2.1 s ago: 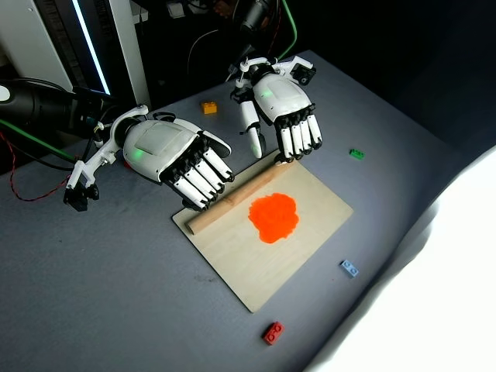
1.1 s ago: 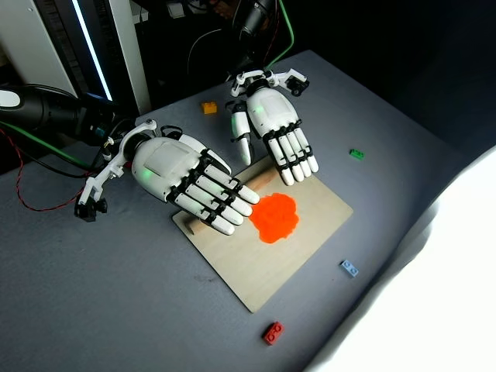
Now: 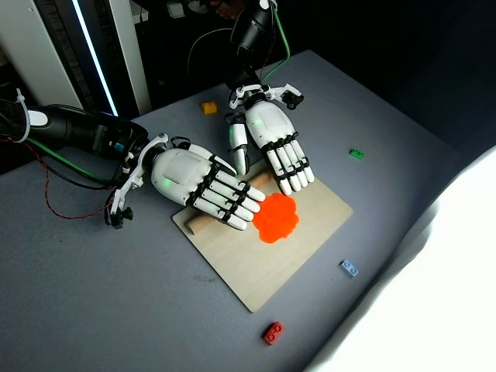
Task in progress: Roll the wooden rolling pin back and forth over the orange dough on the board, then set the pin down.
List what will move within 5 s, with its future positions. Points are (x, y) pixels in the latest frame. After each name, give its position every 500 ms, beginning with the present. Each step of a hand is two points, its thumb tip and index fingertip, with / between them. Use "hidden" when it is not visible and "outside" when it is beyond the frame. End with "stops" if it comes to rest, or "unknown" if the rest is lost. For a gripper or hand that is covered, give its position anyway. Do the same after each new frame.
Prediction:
wooden rolling pin: (241, 194) (241, 194) (242, 195) (245, 198) (248, 200) (251, 203) (254, 205) (258, 209) (263, 213) (267, 216) (270, 219)
left robot hand: (236, 174)/(264, 198) (240, 177)/(269, 205) (243, 182)/(271, 210) (245, 186)/(272, 213) (247, 189)/(274, 218) (248, 193)/(274, 224) (251, 197)/(278, 228) (255, 201)/(282, 234) (259, 206)/(286, 240) (263, 210)/(288, 246) (267, 212)/(293, 249)
right robot hand: (243, 174)/(288, 195) (245, 175)/(289, 195) (244, 176)/(289, 196) (244, 180)/(290, 199) (248, 183)/(297, 201) (249, 184)/(299, 201) (251, 187)/(300, 204) (256, 190)/(304, 207) (261, 194)/(309, 210) (265, 197)/(314, 212) (269, 200)/(319, 215)

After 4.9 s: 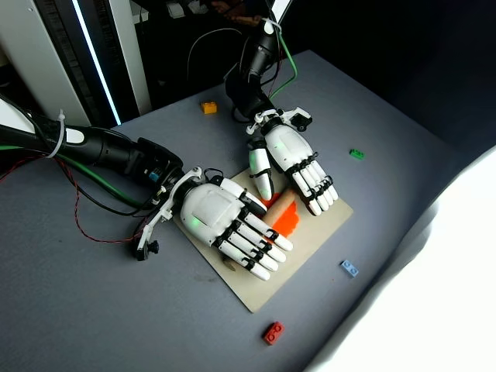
wooden rolling pin: (270, 218) (274, 222) (277, 226) (281, 228) (284, 231) (286, 233) (288, 235) (289, 237) (291, 238) (293, 241) (295, 242)
left robot hand: (266, 212)/(292, 248) (272, 214)/(297, 252) (277, 216)/(301, 257) (279, 221)/(304, 263) (280, 225)/(306, 268) (281, 229)/(307, 272) (282, 230)/(308, 274) (282, 230)/(309, 275) (283, 231)/(309, 276) (283, 230)/(310, 275) (285, 232)/(313, 277)
right robot hand: (268, 199)/(318, 215) (273, 202)/(323, 217) (277, 206)/(328, 221) (282, 209)/(332, 223) (286, 211)/(337, 226) (290, 214)/(341, 229) (292, 216)/(343, 231) (295, 217)/(345, 232) (295, 219)/(347, 234) (298, 221)/(350, 236) (299, 223)/(351, 237)

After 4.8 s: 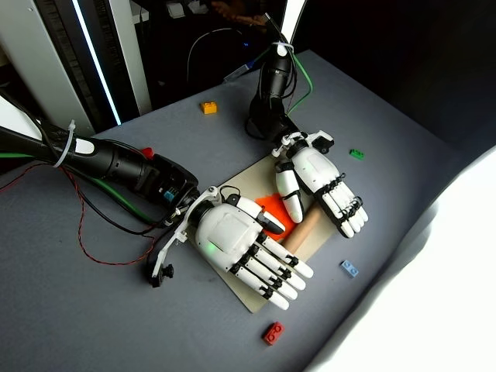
wooden rolling pin: (295, 242) (295, 243) (294, 242) (292, 241) (290, 238) (287, 235) (283, 233) (278, 229) (275, 226) (273, 224) (270, 220)
left robot hand: (284, 231)/(312, 275) (286, 235)/(315, 280) (286, 232)/(312, 276) (285, 230)/(308, 272) (281, 225)/(305, 266) (277, 221)/(300, 261) (271, 218)/(293, 259) (263, 213)/(284, 253) (259, 209)/(280, 250) (259, 208)/(280, 249) (256, 203)/(277, 242)
right robot hand: (298, 222)/(351, 237) (299, 223)/(351, 238) (298, 221)/(345, 238) (298, 219)/(339, 237) (289, 212)/(332, 231) (282, 206)/(324, 225) (277, 201)/(319, 220) (273, 195)/(315, 214) (271, 191)/(314, 210) (267, 186)/(311, 204) (264, 182)/(306, 201)

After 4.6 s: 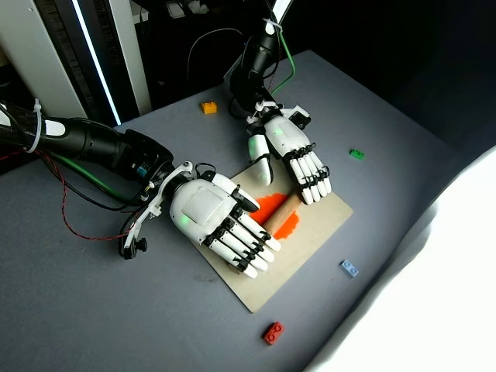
wooden rolling pin: (273, 223) (269, 219) (266, 214) (263, 211) (260, 210) (255, 206) (252, 203) (251, 202) (250, 202) (248, 200) (246, 198)
left robot hand: (259, 208)/(280, 249) (255, 202)/(277, 240) (251, 196)/(274, 231) (248, 192)/(272, 227) (246, 192)/(270, 226) (243, 188)/(266, 223) (239, 187)/(263, 221) (238, 187)/(261, 220) stops
right robot hand: (267, 184)/(310, 203) (263, 181)/(305, 200) (259, 178)/(301, 197) (256, 175)/(297, 194) (251, 173)/(292, 193) (245, 170)/(285, 191) (243, 169)/(282, 190) (244, 170)/(283, 191) (246, 170)/(286, 193) (249, 171)/(290, 195) (253, 172)/(295, 196)

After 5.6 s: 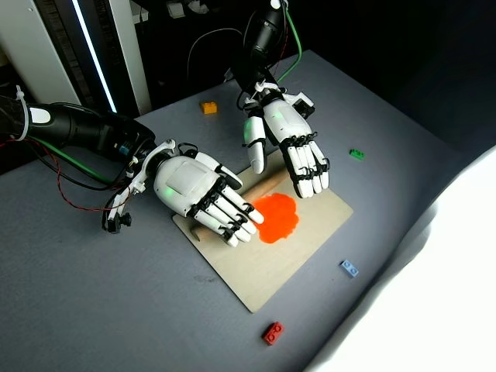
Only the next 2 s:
left robot hand: (242, 185)/(263, 221) (248, 181)/(273, 219) (254, 177)/(284, 218) (255, 170)/(295, 219) (258, 162)/(304, 208)
right robot hand: (259, 173)/(305, 197) (260, 173)/(306, 200) (260, 173)/(308, 204) (264, 167)/(308, 205) (253, 146)/(294, 190)

